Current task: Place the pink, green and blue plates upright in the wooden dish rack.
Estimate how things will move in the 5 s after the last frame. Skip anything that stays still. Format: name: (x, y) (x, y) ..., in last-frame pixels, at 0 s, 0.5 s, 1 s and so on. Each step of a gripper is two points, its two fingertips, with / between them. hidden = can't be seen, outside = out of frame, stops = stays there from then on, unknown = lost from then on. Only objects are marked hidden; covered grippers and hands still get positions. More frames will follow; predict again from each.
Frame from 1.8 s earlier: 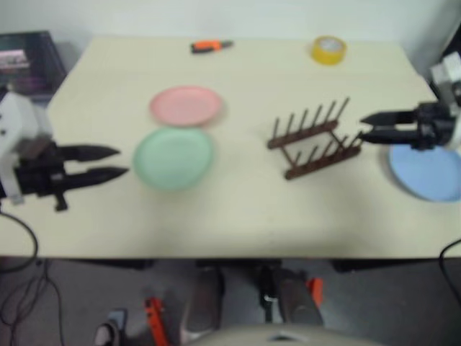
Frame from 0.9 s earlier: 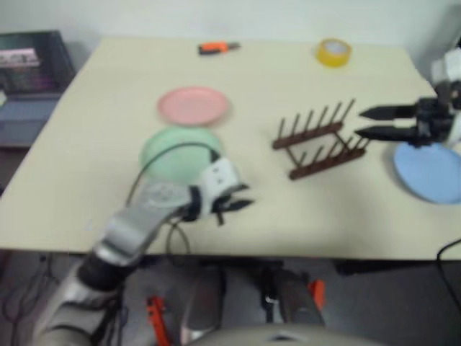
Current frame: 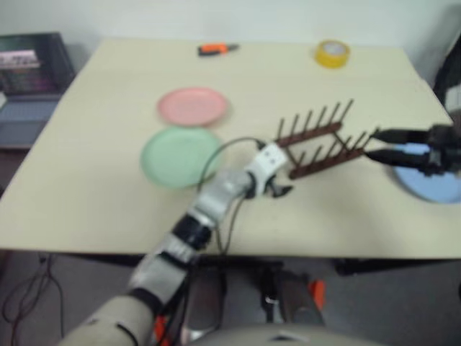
wooden dish rack: (320, 144) (320, 144) (321, 148) (331, 159) (335, 163) (333, 162) (328, 161) (317, 156) (307, 145) (299, 133) (300, 133)
pink plate: (192, 107) (194, 108) (191, 107) (194, 107) (194, 107) (193, 108) (190, 109) (184, 112) stops
green plate: (181, 157) (184, 156) (180, 159) (182, 159) (183, 159) (183, 159) (181, 160) (175, 162) (172, 163) stops
blue plate: (435, 169) (434, 169) (434, 170) (437, 172) (438, 172) (436, 171) (430, 168) (416, 162) (413, 161) (418, 163) (420, 164)
left gripper: (279, 171)/(294, 187) (294, 172)/(298, 178) (287, 171)/(291, 176) (292, 179)/(295, 185) (291, 178)/(295, 194) (291, 181)/(292, 205) (297, 188)/(298, 207) (300, 183)/(305, 193) (295, 170)/(300, 177) (286, 159)/(292, 164) (284, 158)/(290, 164)
right gripper: (370, 136)/(364, 154) (369, 141)/(361, 159) (368, 140)/(359, 159) (371, 140)/(363, 159) (372, 143)/(364, 161) (382, 173)/(377, 183) (368, 195)/(365, 198) (343, 184)/(341, 186) (330, 167)/(327, 169) (318, 154)/(316, 156) (333, 149)/(331, 151)

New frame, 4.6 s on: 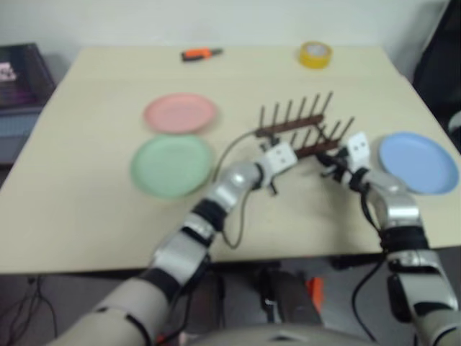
left gripper: (284, 159)/(290, 164) (284, 158)/(290, 164) (284, 158)/(290, 163) (267, 144)/(275, 151) (193, 85)/(212, 98) (117, 53)/(151, 71) (139, 94)/(164, 104) (148, 107)/(172, 113) (155, 119)/(173, 118) (158, 120)/(173, 119) (162, 122)/(174, 119)
right gripper: (318, 154)/(316, 156) (337, 148)/(335, 150) (356, 143)/(354, 145) (364, 138)/(362, 140) (350, 129)/(348, 131) (328, 122)/(327, 124) (298, 121)/(295, 129) (297, 117)/(287, 144) (303, 120)/(290, 152) stops

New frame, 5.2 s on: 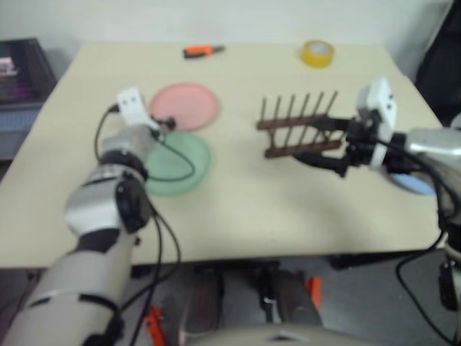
pink plate: (184, 107) (194, 110) (205, 114) (204, 93) (202, 66) (208, 86) (207, 89) (208, 86) (264, 48) (351, 21) (355, 56)
green plate: (170, 163) (169, 168) (169, 173) (169, 173) (169, 174) (167, 174) (166, 175) (165, 175) (166, 174) (167, 174) (163, 175)
left gripper: (164, 125)/(175, 123) (168, 124)/(175, 121) (171, 123)/(176, 120) (168, 85)/(172, 83) (163, 39)/(166, 36) (166, 59)/(170, 58) (163, 59)/(168, 58) (165, 27)/(178, 30) (144, 52)/(168, 67) (194, 138)/(210, 176) (219, 150)/(232, 189)
right gripper: (306, 122)/(292, 155) (307, 123)/(293, 156) (308, 124)/(293, 157) (269, 113)/(253, 150) (220, 100)/(202, 141) (206, 120)/(198, 147) (206, 129)/(204, 141) (205, 124)/(202, 131) (264, 67)/(262, 71) (361, 8)/(362, 9) (371, 32)/(368, 35)

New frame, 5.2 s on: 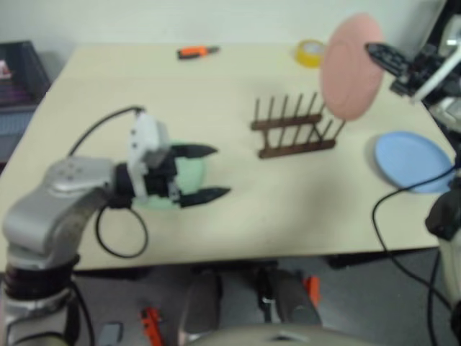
pink plate: (352, 66) (346, 85) (340, 99) (340, 99) (340, 100) (344, 102) (335, 100) (333, 99) (333, 99) (331, 99) (336, 100)
green plate: (164, 175) (164, 175) (164, 175) (164, 176) (164, 176) (174, 173) (170, 112) (175, 102) (178, 101) (173, 97) (226, 40)
blue plate: (414, 161) (414, 161) (414, 161) (414, 163) (414, 164) (417, 167) (409, 162) (406, 161) (406, 161) (405, 161) (409, 166)
left gripper: (218, 150)/(231, 190) (215, 151)/(228, 190) (205, 146)/(220, 184) (181, 156)/(192, 179) (156, 167)/(165, 174) (143, 165)/(148, 161) (128, 98)/(133, 95) (132, 86)/(136, 82) (135, 82)/(143, 79) (80, 46)/(93, 54) (66, 74)/(82, 99)
right gripper: (367, 45)/(364, 47) (360, 61)/(358, 63) (367, 59)/(363, 48) (316, 88)/(312, 93) (264, 117)/(260, 138) (222, 143)/(218, 176) (199, 122)/(194, 157) (189, 131)/(187, 151) (183, 140)/(183, 147) (180, 135)/(178, 140) (227, 50)/(224, 53)

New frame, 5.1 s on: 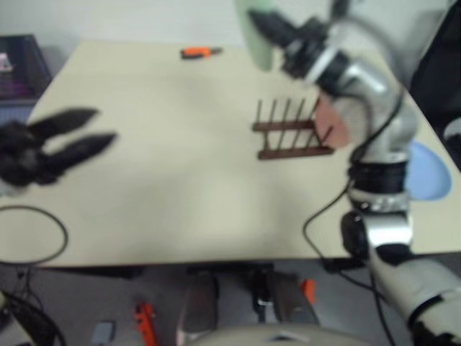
green plate: (254, 13) (299, 46) (314, 73) (306, 97) (312, 103) (304, 103) stops
blue plate: (412, 169) (409, 164) (410, 163) (411, 163) (420, 168) (411, 163) (411, 162) (421, 145) (444, 69) (359, 39) (279, 24)
left gripper: (99, 111)/(117, 136) (167, 147)/(180, 173) (193, 159)/(204, 186) (191, 157)/(203, 184) (197, 158)/(208, 186) (244, 159)/(252, 189) (257, 160)/(264, 191) (255, 156)/(262, 187) (252, 146)/(261, 176) (239, 155)/(250, 182) (227, 164)/(241, 190)
right gripper: (251, 10)/(248, 12) (303, 36)/(300, 38) (321, 60)/(318, 61) (320, 71)/(315, 73) (404, 46)/(376, 63) (397, 127)/(368, 138) (382, 161)/(358, 168) (388, 142)/(382, 145) (426, 52)/(424, 54) (369, 23)/(366, 24) (307, 0)/(304, 0)

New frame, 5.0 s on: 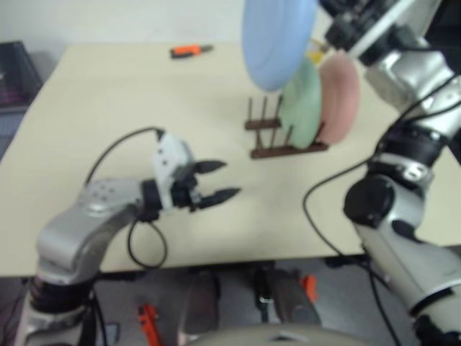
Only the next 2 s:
blue plate: (279, 24) (267, 64) (272, 71) (274, 85) (270, 106)
right gripper: (307, 0)/(304, 0) (279, 23)/(275, 25) (281, 34)/(277, 36) (282, 48)/(278, 50) (300, 22)/(286, 24)

